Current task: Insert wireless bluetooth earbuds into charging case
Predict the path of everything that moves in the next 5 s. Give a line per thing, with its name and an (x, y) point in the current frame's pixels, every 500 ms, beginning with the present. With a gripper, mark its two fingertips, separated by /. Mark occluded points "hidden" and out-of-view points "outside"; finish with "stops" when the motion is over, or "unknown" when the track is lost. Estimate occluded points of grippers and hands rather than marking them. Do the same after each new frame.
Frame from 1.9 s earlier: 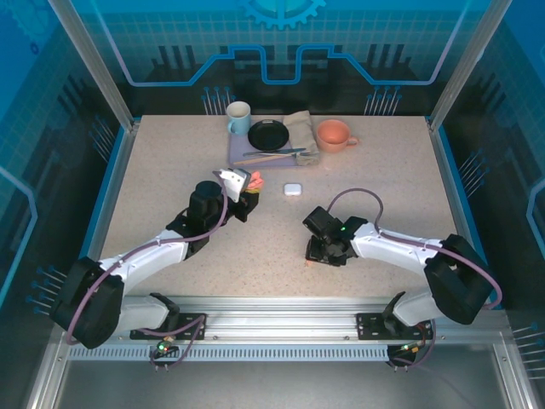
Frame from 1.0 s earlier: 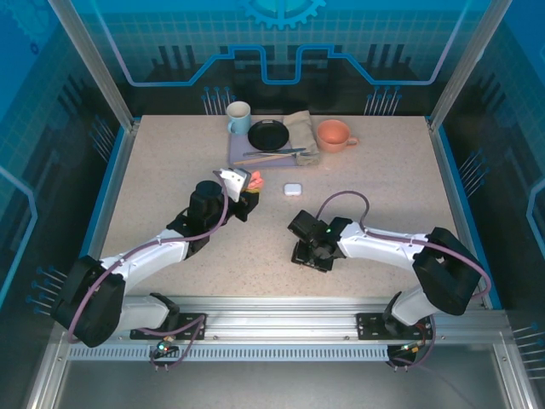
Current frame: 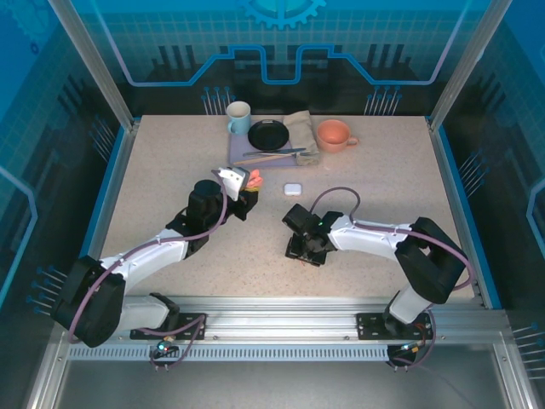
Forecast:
pink earbud charging case: (253, 179) (253, 177) (250, 177) (250, 178) (249, 178) (249, 178) (250, 179) (251, 179) (257, 180) (269, 182) (280, 172)
robot's left gripper: (252, 183)/(257, 186) (251, 181)/(257, 184) (249, 181)/(254, 184) (248, 182)/(253, 185) (247, 182)/(252, 185) (248, 183)/(253, 186) (248, 183)/(253, 186) (248, 183)/(253, 186) (255, 183)/(259, 187) (270, 186)/(273, 190) (283, 175)/(287, 179)
robot's right gripper: (293, 253)/(307, 259) (297, 248)/(315, 253) (291, 255)/(309, 257) (293, 256)/(309, 259) (294, 256)/(307, 258) (295, 256)/(306, 258) (298, 256)/(306, 258) (305, 254)/(312, 256) (312, 221)/(319, 224) (304, 170)/(311, 173) (291, 149)/(296, 152)

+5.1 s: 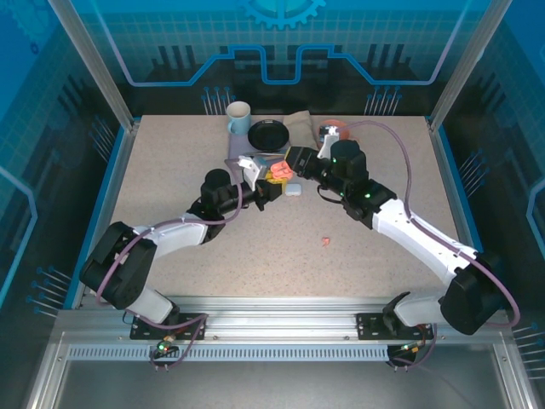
pink earbud charging case: (282, 170) (283, 160) (283, 157) stops
robot's left gripper: (283, 172)/(287, 177) (287, 162)/(291, 167) stops
robot's right gripper: (289, 149)/(295, 151) (282, 149)/(287, 150) (282, 151)/(287, 152) (281, 151)/(286, 152) (281, 152)/(285, 153) (280, 155)/(284, 155) (284, 158)/(287, 158) (284, 160)/(287, 161) (278, 159)/(286, 160) (281, 157)/(296, 160) (284, 158)/(299, 163)

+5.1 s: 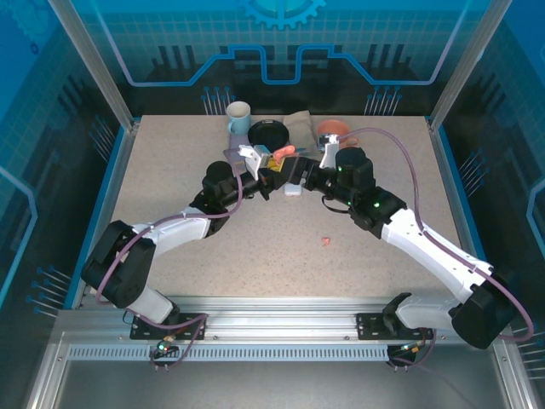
pink earbud charging case: (284, 154) (284, 154) (284, 155) (284, 156) (284, 157) (284, 158) (284, 158) (284, 158) (286, 161) (287, 165) (290, 171)
robot's left gripper: (287, 160)/(291, 164) (287, 159)/(291, 164) (287, 159)/(291, 163) (287, 161)/(291, 165) (287, 162)/(291, 167) (287, 163)/(291, 167) (287, 163)/(291, 168) (287, 163)/(291, 168) (288, 166)/(292, 170) (289, 171)/(293, 175) (292, 177)/(296, 181)
robot's right gripper: (283, 159)/(298, 164) (276, 159)/(290, 164) (272, 151)/(286, 157) (277, 147)/(291, 153) (280, 160)/(295, 165) (278, 166)/(292, 172) (275, 167)/(289, 172) (275, 166)/(289, 172) (278, 163)/(292, 169) (285, 173)/(299, 180) (283, 171)/(296, 179)

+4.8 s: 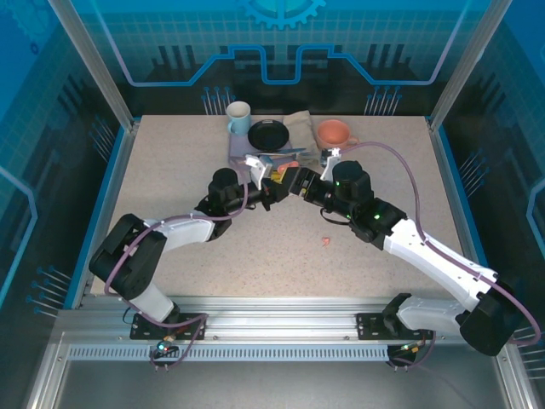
pink earbud charging case: (289, 170) (290, 172) (290, 173) (290, 173) (290, 171) (288, 189) (287, 208) (285, 226) (278, 212) (272, 199) (265, 186)
robot's left gripper: (291, 175)/(294, 179) (293, 177)/(296, 182) (293, 178)/(296, 182) (293, 178)/(296, 183) (292, 177)/(295, 181) (294, 187)/(297, 191) (292, 223)/(295, 227) (284, 229)/(287, 233) (272, 198)/(277, 201) (268, 193)/(273, 197) (263, 190)/(269, 193)
robot's right gripper: (284, 171)/(297, 179) (281, 172)/(294, 180) (281, 175)/(294, 183) (278, 172)/(291, 180) (278, 167)/(291, 175) (293, 165)/(307, 173) (313, 206)/(329, 214) (314, 219)/(331, 226) (317, 218)/(334, 225) (308, 212)/(324, 217) (294, 216)/(309, 221)

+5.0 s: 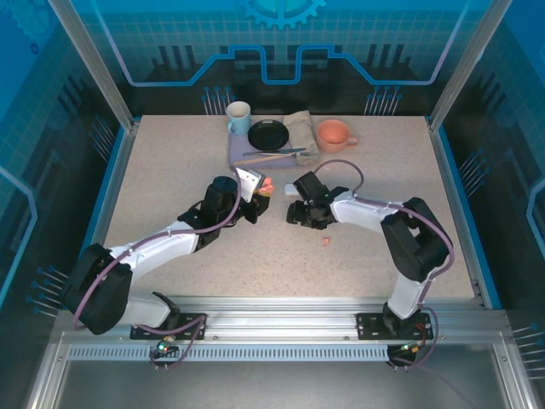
robot's right gripper: (294, 216)/(309, 221) (309, 210)/(327, 216) (311, 213)/(328, 212) (313, 221)/(328, 218) (316, 224)/(329, 221) (316, 224)/(328, 221) (316, 224)/(328, 221) stops

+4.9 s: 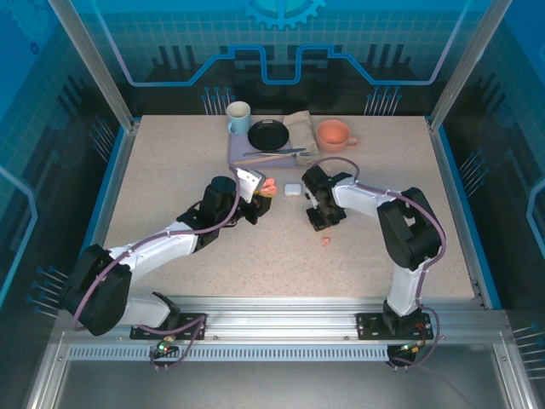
pink earbud charging case: (267, 186) (271, 192) (276, 180) (270, 171) (250, 167) (242, 166) stops
small pink earbud: (325, 226) hidden hidden (280, 204) (279, 206) (279, 206) (284, 213) hidden hidden hidden (307, 213)
robot's left gripper: (266, 190)/(271, 194) (270, 195)/(275, 199) (281, 178)/(285, 182) (271, 176)/(276, 180) (248, 170)/(253, 173) (240, 171)/(246, 173) stops
robot's right gripper: (320, 225)/(326, 224) (313, 192)/(320, 193) (302, 168)/(307, 172) (309, 194)/(320, 201) (275, 193)/(288, 197) (269, 196)/(281, 199) (276, 208)/(287, 211) (273, 211)/(285, 213) (280, 213)/(292, 213) (298, 211)/(310, 211) (307, 200)/(319, 202)

